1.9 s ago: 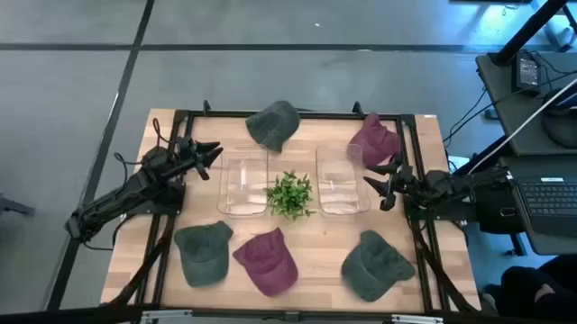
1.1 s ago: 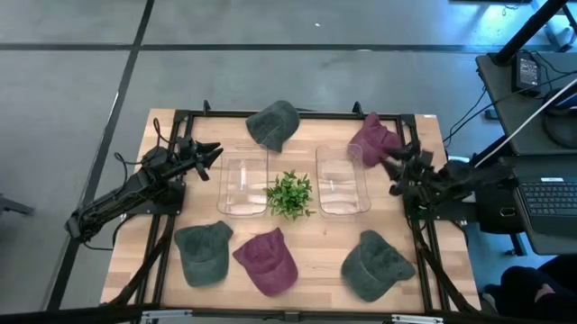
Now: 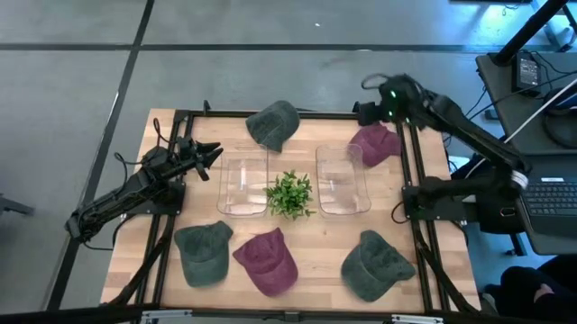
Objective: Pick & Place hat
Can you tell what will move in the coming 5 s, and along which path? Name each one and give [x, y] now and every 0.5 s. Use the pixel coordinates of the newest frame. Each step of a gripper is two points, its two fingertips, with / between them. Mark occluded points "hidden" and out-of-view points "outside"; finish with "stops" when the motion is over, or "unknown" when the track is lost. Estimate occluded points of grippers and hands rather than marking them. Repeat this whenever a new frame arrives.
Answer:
maroon cap: [374, 141] [374, 141] [374, 141] [374, 141] [372, 139] [372, 138] [374, 124] [365, 133] [355, 142] [345, 150] [347, 153]
robot's right gripper: [365, 110]/[374, 108] [379, 115]/[388, 115] [378, 121]/[387, 122] [372, 130]/[381, 132] [367, 135]/[372, 136] [370, 132]/[370, 132] [371, 111]/[371, 111] [371, 105]/[371, 105] [364, 126]/[364, 126] [349, 144]/[349, 144] [349, 149]/[349, 149]

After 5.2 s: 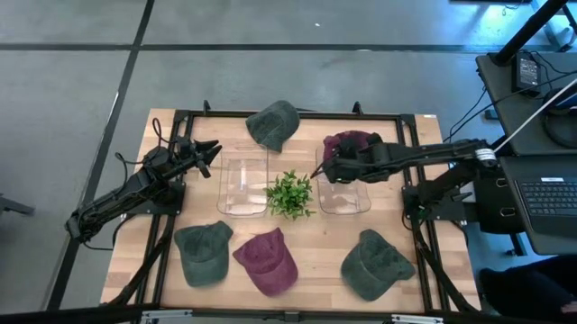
robot's left gripper: [220, 142]/[223, 147] [220, 142]/[223, 147] [220, 142]/[223, 147] [220, 142]/[223, 147] [222, 145]/[224, 150] [222, 144]/[224, 152] [218, 141]/[218, 152] [217, 160]/[217, 173] [202, 196]/[204, 207] [208, 221]/[210, 232] [205, 223]/[208, 233]
robot's right gripper: [344, 150]/[345, 150] [336, 152]/[337, 152] [331, 157]/[340, 151] [326, 156]/[337, 143] [335, 163]/[343, 149] [338, 175]/[341, 162] [338, 172]/[339, 159] [338, 168]/[340, 155] [339, 171]/[341, 158] stops

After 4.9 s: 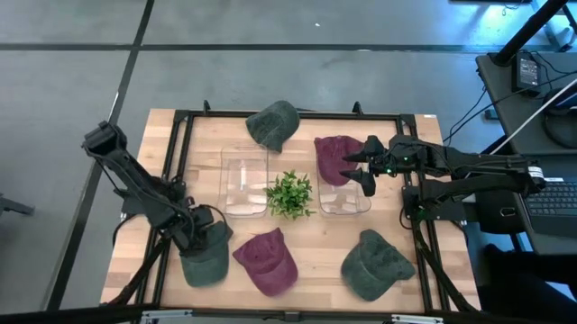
dark green cap: [204, 253] [204, 253] [204, 256] [206, 274] [229, 244] [246, 207] [250, 172] [246, 169] [243, 158] stops
robot's left gripper: [204, 222]/[207, 232] [205, 224]/[208, 232] [208, 231]/[209, 232] [204, 251]/[204, 252] [219, 240]/[219, 240] [239, 178]/[239, 179] [240, 156]/[241, 157] [234, 147]/[234, 148] [236, 146]/[236, 147] [238, 140]/[239, 144] [237, 138]/[240, 146]
robot's right gripper: [340, 173]/[343, 160] [340, 173]/[343, 160] [340, 174]/[343, 160] [341, 172]/[343, 158] [341, 172]/[343, 158] [340, 167]/[344, 153] [339, 159]/[345, 145] [340, 158]/[345, 144] stops

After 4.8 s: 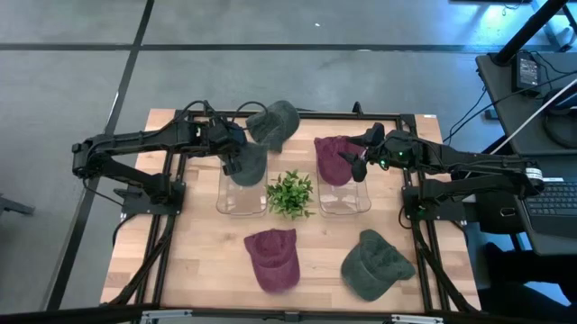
dark green cap: [243, 161] [243, 161] [243, 161] [243, 161] [243, 161] [243, 161] [236, 164] [225, 170] stops
clear plastic bin: [243, 181] [243, 181] [243, 181] [243, 181] [243, 181] [243, 181] [240, 183] [234, 189] stops
robot's left gripper: [239, 142]/[240, 147] [237, 136]/[241, 147] [235, 135]/[240, 146] [251, 155]/[252, 166] [264, 178]/[262, 190] [268, 224]/[265, 235] [271, 230]/[272, 241] [274, 227]/[277, 238] [271, 232]/[274, 243] [262, 251]/[262, 263] [269, 259]/[268, 271]
robot's right gripper: [338, 153]/[345, 140] [338, 153]/[345, 141] [338, 153]/[345, 141] [337, 156]/[344, 143] [336, 161]/[341, 148] [333, 167]/[337, 154] [332, 168]/[336, 155] [332, 169]/[337, 156] stops

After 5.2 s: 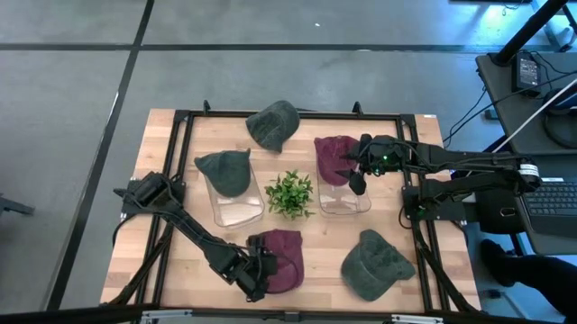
maroon cap: [279, 260] [279, 263] [283, 248] [290, 222] [298, 186] [302, 176] [302, 173] [302, 172] [303, 170] [311, 167] [328, 163]
robot's left gripper: [271, 260]/[271, 271] [271, 265]/[270, 271] [266, 263]/[266, 263] [277, 231]/[276, 231] [284, 193]/[284, 193] [285, 182]/[285, 182] [285, 180]/[285, 180] [285, 180]/[285, 180] [286, 182]/[284, 183] [279, 176]/[277, 183] [278, 159]/[278, 168]
robot's right gripper: [336, 172]/[340, 159] [336, 171]/[340, 158] [335, 178]/[338, 165] [331, 184]/[330, 175] [329, 160]/[327, 154] [320, 155]/[321, 146] [309, 162]/[310, 153] [307, 158]/[307, 157] [307, 157]/[307, 156] [323, 145]/[323, 145] [353, 141]/[353, 139]

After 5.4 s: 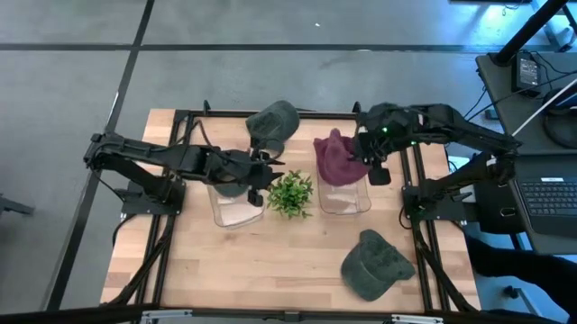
maroon cap: [342, 159] [343, 176] [341, 168] [340, 169] [339, 174] stops
robot's left gripper: [285, 164]/[284, 172] [289, 169]/[288, 177] [289, 169]/[288, 177] [289, 169]/[288, 176] [289, 165]/[288, 172] [288, 155]/[288, 162] [281, 126]/[284, 132] [279, 124]/[285, 132] [274, 130]/[281, 139] [269, 133]/[277, 141] [273, 140]/[277, 143]
robot's right gripper: [349, 159]/[349, 158] [350, 163]/[350, 162] [345, 167]/[345, 166] [344, 164]/[344, 163] [346, 170]/[344, 164] [347, 168]/[345, 155] [337, 167]/[337, 151] stops

